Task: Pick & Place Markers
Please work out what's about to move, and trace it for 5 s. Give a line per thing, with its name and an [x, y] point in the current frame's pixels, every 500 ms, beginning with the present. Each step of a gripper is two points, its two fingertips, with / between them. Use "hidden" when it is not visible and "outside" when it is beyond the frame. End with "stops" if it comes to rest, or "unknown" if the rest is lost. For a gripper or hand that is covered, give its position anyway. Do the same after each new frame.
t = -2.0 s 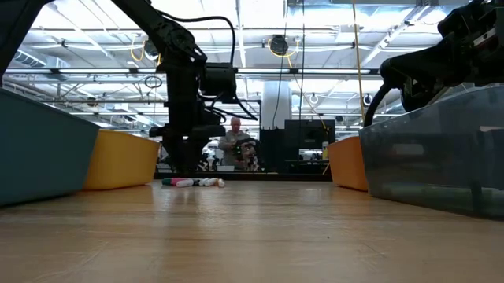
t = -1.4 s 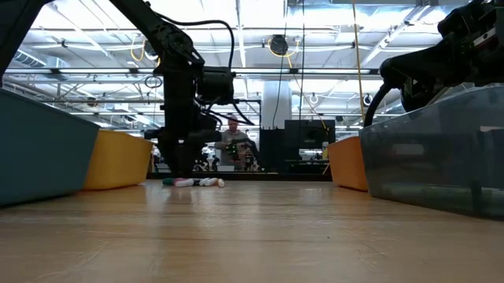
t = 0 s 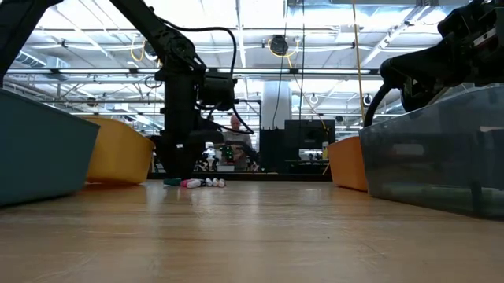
green-capped marker: [178, 182] [188, 178] [198, 174] [201, 156] [179, 120] [136, 105] hidden hidden hidden hidden hidden
pink-capped marker: [190, 182] [198, 182] [206, 182] [213, 183] stops
dark blue-capped marker: [210, 182] [218, 182] [225, 182] [232, 182] stops
red-capped marker: [220, 183] [227, 183] [234, 183] [239, 183] stops
yellow plastic bin: [106, 153] [106, 156] [106, 159] [106, 160] [106, 160] [106, 160] [106, 160] [106, 160] [107, 160] [112, 160] [112, 160]
robot's left gripper: [175, 187]/[186, 188] [178, 188]/[183, 188] [180, 187]/[183, 187] [203, 160]/[207, 160] [165, 120]/[167, 121] [129, 92]/[131, 93] [90, 144]/[94, 144] [101, 145]/[107, 145] [101, 145]/[116, 144] [180, 88]/[188, 77] [216, 114]/[224, 110]

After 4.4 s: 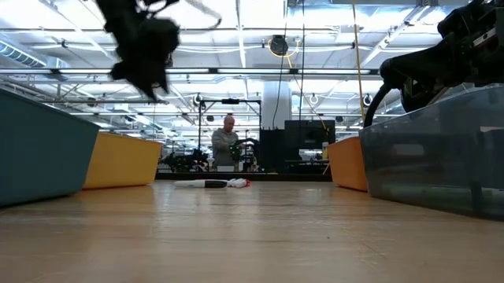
black-capped marker: [200, 184] [200, 184] [200, 184] [200, 184] [200, 184] [201, 184] [202, 184] [203, 184] [203, 184] [212, 185] [212, 185]
robot's left gripper: [154, 106]/[165, 98] [214, 101]/[222, 94] [205, 164]/[210, 166] [199, 183]/[203, 186] [197, 184]/[203, 187] [191, 186]/[202, 187] [201, 185]/[210, 186] [206, 185]/[213, 186] [205, 185]/[213, 186] [215, 185]/[216, 185] [212, 188]/[214, 188]

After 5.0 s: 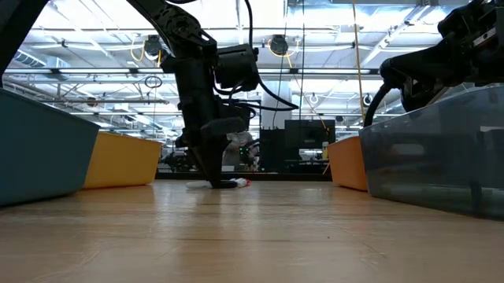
black-capped marker: [212, 185] [213, 147] [166, 130] [129, 118] [132, 123] hidden hidden hidden hidden hidden hidden
yellow plastic bin: [112, 160] [112, 160] [112, 160] [112, 160] [112, 160] [112, 160] [112, 160] [112, 160] [112, 145] [114, 148] [115, 158]
robot's left gripper: [212, 188]/[214, 188] [217, 149]/[218, 149] [145, 101]/[150, 101] [116, 114]/[122, 116] [129, 117]/[135, 118] [186, 106]/[191, 105] [236, 69]/[240, 66] [207, 121]/[223, 113] [209, 178]/[229, 173] [203, 184]/[224, 181] [207, 165]/[225, 159]

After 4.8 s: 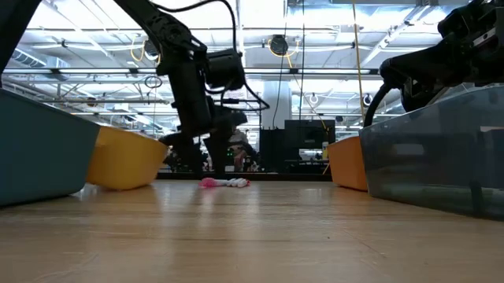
pink-capped marker: [213, 182] [209, 182] [209, 182] [209, 182] [210, 182] [219, 182] [225, 182] [225, 182] [225, 183] [225, 183] [217, 177]
dark blue-capped marker: [234, 182] [234, 182] [234, 182] [234, 182] [234, 182] [244, 182] [251, 182] stops
red-capped marker: [243, 183] [243, 183] [243, 183] [243, 183] [243, 183] [252, 183] [259, 183] stops
robot's left gripper: [204, 179]/[223, 175] [211, 150]/[227, 145] [229, 134]/[241, 133] [204, 180]/[213, 185] [198, 182]/[208, 185] [211, 183]/[215, 183] [219, 181]/[221, 181] [217, 182]/[220, 183] [225, 180]/[235, 181] [218, 197]/[224, 198] [220, 190]/[221, 190]

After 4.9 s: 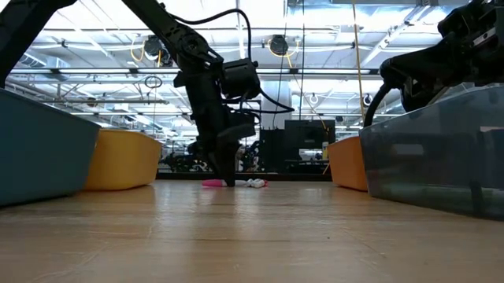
pink-capped marker: [224, 183] [187, 151] [150, 119] [128, 100] hidden hidden hidden hidden hidden hidden hidden
robot's left gripper: [220, 194]/[221, 194] [216, 141]/[218, 141] [159, 105]/[163, 105] [126, 102]/[133, 104] [133, 100]/[147, 103] [239, 69]/[249, 63] [254, 126]/[265, 121] [248, 168]/[260, 167] [239, 175]/[251, 175] [240, 178]/[251, 179] [242, 179]/[253, 180]

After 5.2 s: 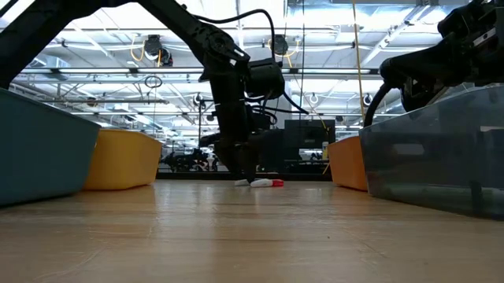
dark blue-capped marker: [250, 182] [250, 182] [250, 182] [251, 182] [251, 182] [251, 182] [251, 182] [251, 182] [250, 180] [247, 167] [246, 160]
robot's left gripper: [242, 179]/[252, 180] [241, 186]/[252, 187] [242, 185]/[252, 186] [248, 183]/[258, 184] [247, 182]/[258, 184] [246, 182]/[257, 184] [244, 182]/[254, 185] [247, 183]/[249, 184] [247, 183]/[249, 184] [247, 182]/[249, 182] [242, 135]/[243, 135]

